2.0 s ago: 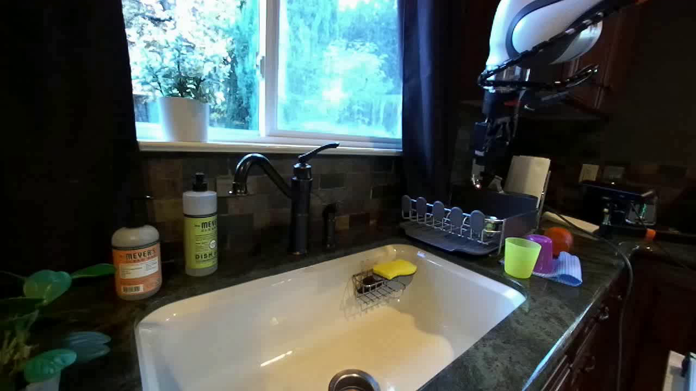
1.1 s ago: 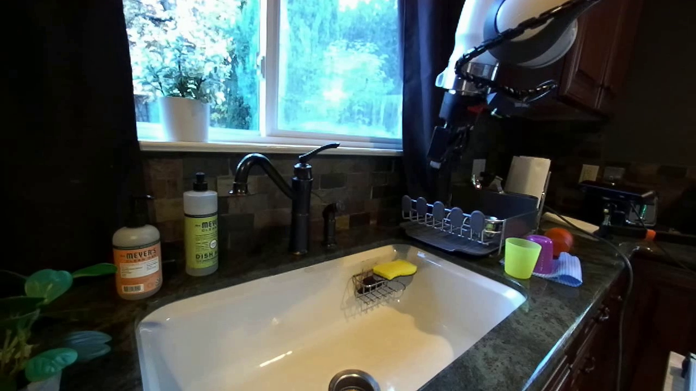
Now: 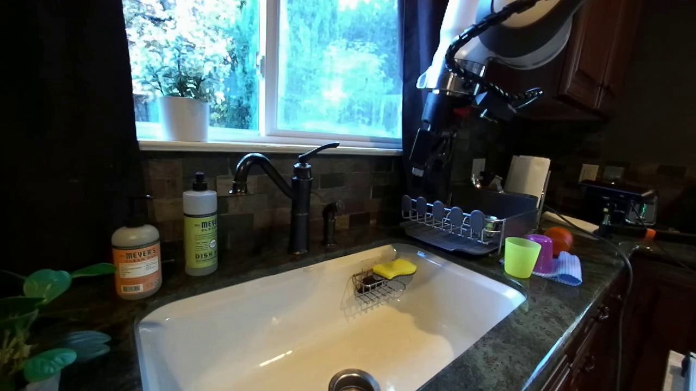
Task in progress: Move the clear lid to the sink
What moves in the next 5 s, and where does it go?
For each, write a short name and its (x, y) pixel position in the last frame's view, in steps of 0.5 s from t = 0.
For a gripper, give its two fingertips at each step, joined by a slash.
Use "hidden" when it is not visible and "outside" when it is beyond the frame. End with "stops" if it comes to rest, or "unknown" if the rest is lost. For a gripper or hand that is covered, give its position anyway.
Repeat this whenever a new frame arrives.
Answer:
black two-finger gripper: (415, 179)/(438, 176) (360, 237)/(390, 227) (281, 269)/(319, 252) (262, 296)/(302, 271) (188, 370)/(248, 324) (155, 390)/(227, 344) (94, 390)/(193, 366) (69, 390)/(175, 387) (68, 390)/(176, 390) (72, 390)/(182, 390) (88, 390)/(167, 390)

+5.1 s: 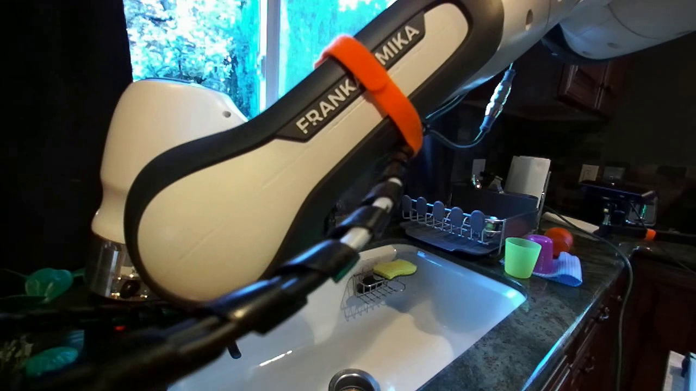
broad-leaved plant in white pot: (24, 348) (28, 343) (33, 336) hidden hidden hidden hidden hidden hidden hidden hidden
black two-finger gripper: (92, 390)/(163, 390) (112, 390)/(159, 390) (130, 390)/(174, 390) outside outside outside outside outside outside outside outside

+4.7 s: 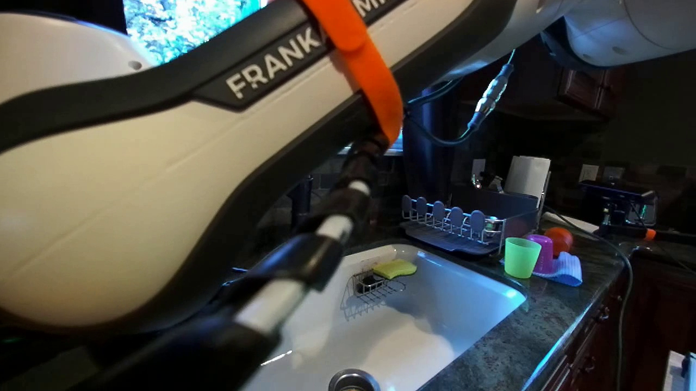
broad-leaved plant in white pot: hidden hidden (20, 324) (23, 324) (24, 325) (24, 325) (24, 325) (25, 325) hidden (100, 307) hidden
black two-finger gripper: outside outside (0, 390)/(65, 390) (4, 390)/(94, 390) (68, 390)/(155, 390) (130, 390)/(201, 389) (86, 390)/(206, 349) (26, 390)/(135, 349) outside outside outside

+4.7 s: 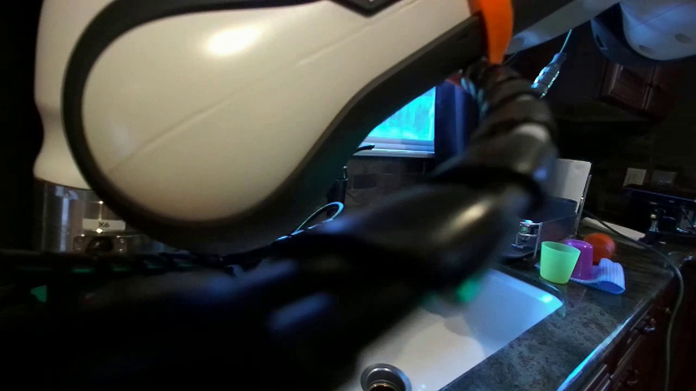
clear glass lid with metal knob: hidden hidden (136, 390) (143, 390) (146, 377) (166, 378) (225, 361) (290, 340) (321, 335) (332, 335) (321, 357)
black two-finger gripper: outside outside (98, 390)/(139, 382) (106, 387)/(147, 370) (121, 376)/(164, 352) (144, 369)/(190, 344) (207, 345)/(246, 330) (276, 322)/(306, 315) (308, 320)/(335, 314) (321, 322)/(342, 317) (310, 345)/(329, 339)

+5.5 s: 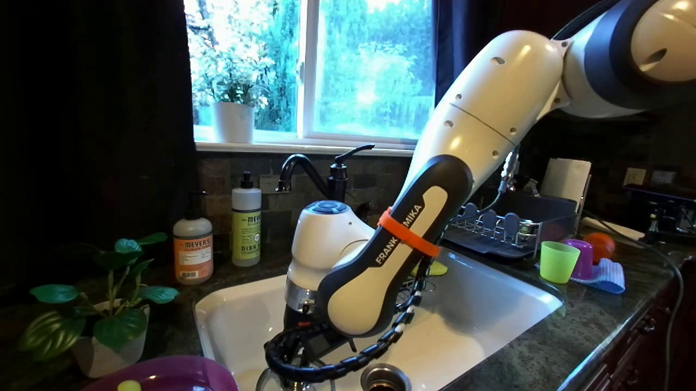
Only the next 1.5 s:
black two-finger gripper: (285, 381)/(306, 374) (276, 390)/(300, 383) (281, 384)/(310, 369) (291, 373)/(324, 350)

